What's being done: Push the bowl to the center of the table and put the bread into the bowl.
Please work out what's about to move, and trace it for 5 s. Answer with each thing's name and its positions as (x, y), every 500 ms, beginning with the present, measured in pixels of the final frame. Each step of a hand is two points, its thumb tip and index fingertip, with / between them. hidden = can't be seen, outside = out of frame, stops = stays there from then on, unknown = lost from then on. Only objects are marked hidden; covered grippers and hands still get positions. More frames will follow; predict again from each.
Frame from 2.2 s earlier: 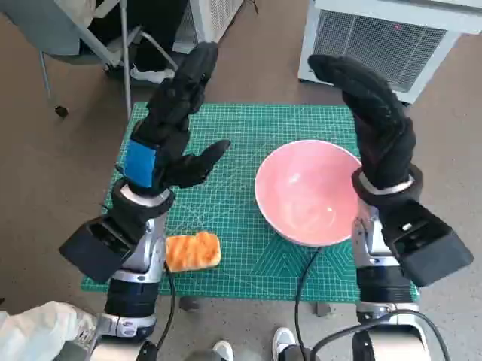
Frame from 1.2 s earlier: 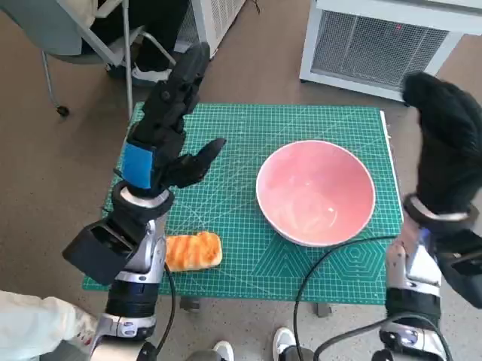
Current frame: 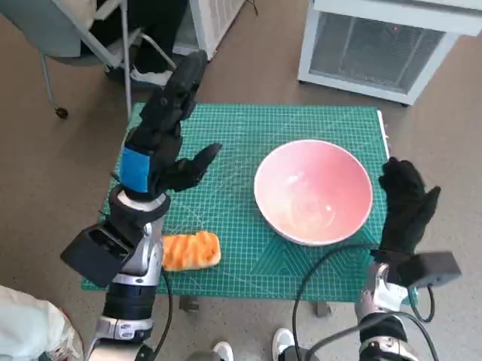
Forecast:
pink bowl: (313, 193) (303, 187) (292, 181) (284, 178) (276, 176) stops
rectangular striped bread: (189, 251) (189, 251) (189, 251) (189, 251) (189, 251) (189, 251) (189, 251) (189, 251) (189, 251) (186, 243) (181, 230)
left robot hand: (220, 145)/(203, 52) (213, 146)/(195, 53) (207, 147)/(186, 54) (193, 165)/(179, 79) (177, 187)/(172, 110) (166, 216)/(171, 148) (170, 249)/(185, 189) (187, 265)/(202, 210) (195, 270)/(211, 219) (193, 264)/(210, 215) (189, 252)/(204, 204)
right robot hand: (439, 188)/(394, 159) (422, 166)/(382, 144) (404, 145)/(369, 129) (410, 120)/(368, 101) (422, 95)/(368, 70) (436, 89)/(358, 45) (447, 109)/(339, 40) (446, 119)/(336, 50) (443, 117)/(334, 51) stops

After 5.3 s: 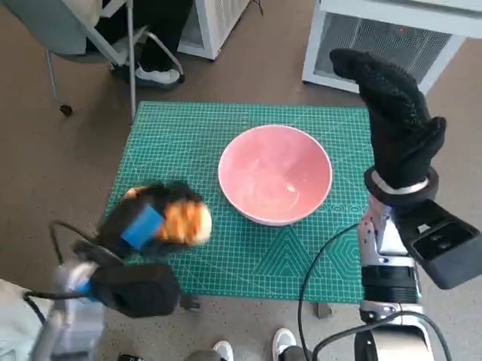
rectangular striped bread: (178, 223) (203, 141) (274, 129) (276, 155) (285, 180) (280, 190) (277, 190) (284, 188) (281, 189) stops
left robot hand: (187, 245)/(200, 198) (212, 173)/(225, 110) (270, 156)/(302, 99) (273, 180)/(302, 138) (270, 177)/(310, 133) (244, 163)/(283, 89) (164, 174)/(181, 101) (135, 193)/(148, 129) (134, 212)/(147, 156) (138, 225)/(154, 178) (137, 228)/(156, 189)
right robot hand: (443, 120)/(333, 54) (443, 120)/(333, 55) (444, 124)/(334, 57) (448, 132)/(337, 60) (450, 134)/(339, 59) (447, 136)/(337, 62) (447, 137)/(336, 65) (443, 133)/(334, 64) (440, 129)/(332, 63) stops

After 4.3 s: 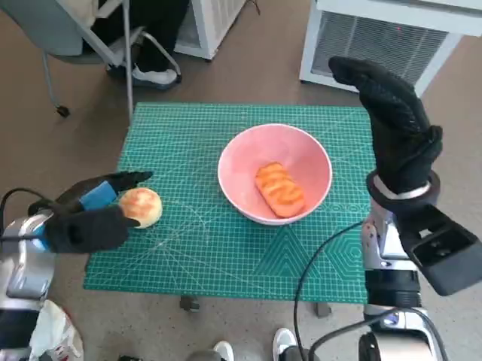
round bread bun: (142, 208) (139, 208) (140, 211) (182, 174) (223, 137) (267, 138) (288, 176) (297, 174) stops
left robot hand: (139, 223)/(152, 174) (137, 228)/(156, 185) (138, 229)/(157, 195) (177, 194)/(200, 157) (217, 158)/(243, 118) (261, 159)/(290, 123) (262, 173)/(308, 126) (270, 162)/(307, 92) (258, 136)/(261, 42) (248, 114)/(224, 1) (240, 114)/(219, 0)
right robot hand: (439, 128)/(331, 62) (439, 129)/(331, 62) (440, 132)/(331, 64) (440, 131)/(331, 63) (440, 131)/(331, 63) (440, 130)/(331, 62) (446, 135)/(334, 61) (453, 132)/(340, 59) (467, 111)/(347, 37) (478, 91)/(351, 17) (474, 80)/(345, 9)

